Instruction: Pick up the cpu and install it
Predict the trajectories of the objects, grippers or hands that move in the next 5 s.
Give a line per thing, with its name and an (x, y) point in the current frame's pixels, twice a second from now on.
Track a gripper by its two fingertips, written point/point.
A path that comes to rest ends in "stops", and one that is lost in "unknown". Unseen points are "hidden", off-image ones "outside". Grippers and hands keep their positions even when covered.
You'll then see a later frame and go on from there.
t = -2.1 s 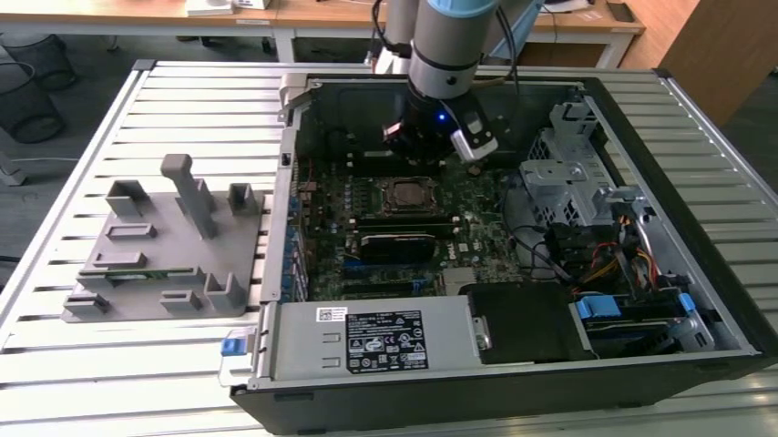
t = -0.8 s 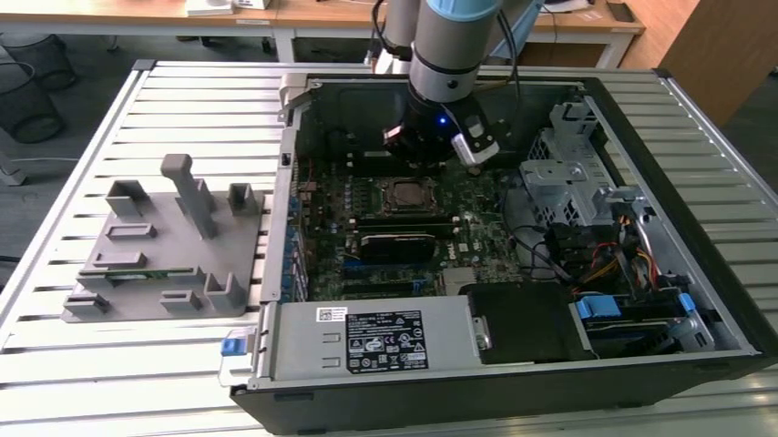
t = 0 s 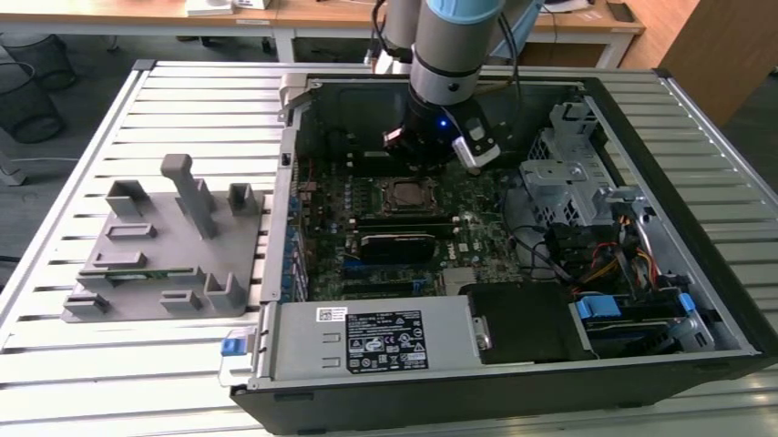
gripper: (419, 181)/(418, 181) (420, 175)/(419, 175) (420, 173)/(420, 173) (422, 179)/(421, 179) (422, 184)/(422, 184) (423, 181)/(423, 181) (424, 183)/(424, 183) (425, 191)/(425, 191) (427, 198)/(426, 198) (423, 200)/(423, 200) (417, 203)/(416, 203)

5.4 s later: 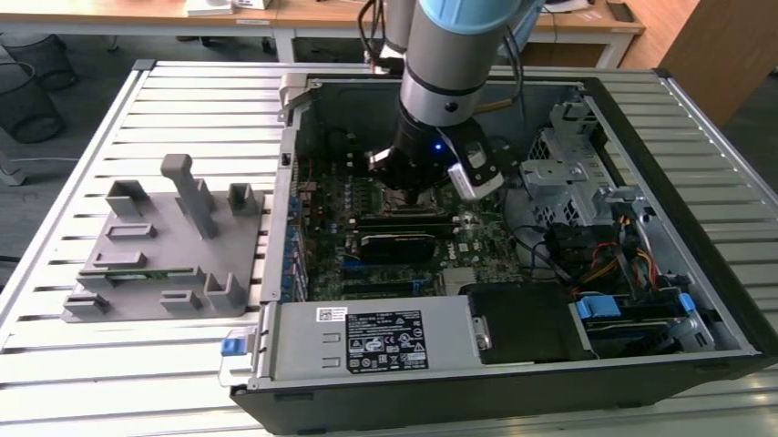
gripper: (410, 204)/(409, 204) (403, 205)/(403, 205) (400, 209)/(400, 209) (399, 213)/(399, 213) (398, 212)/(398, 212) (396, 213)/(396, 213) (394, 216)/(393, 216) (392, 217)/(392, 217) (390, 218)/(390, 218) stops

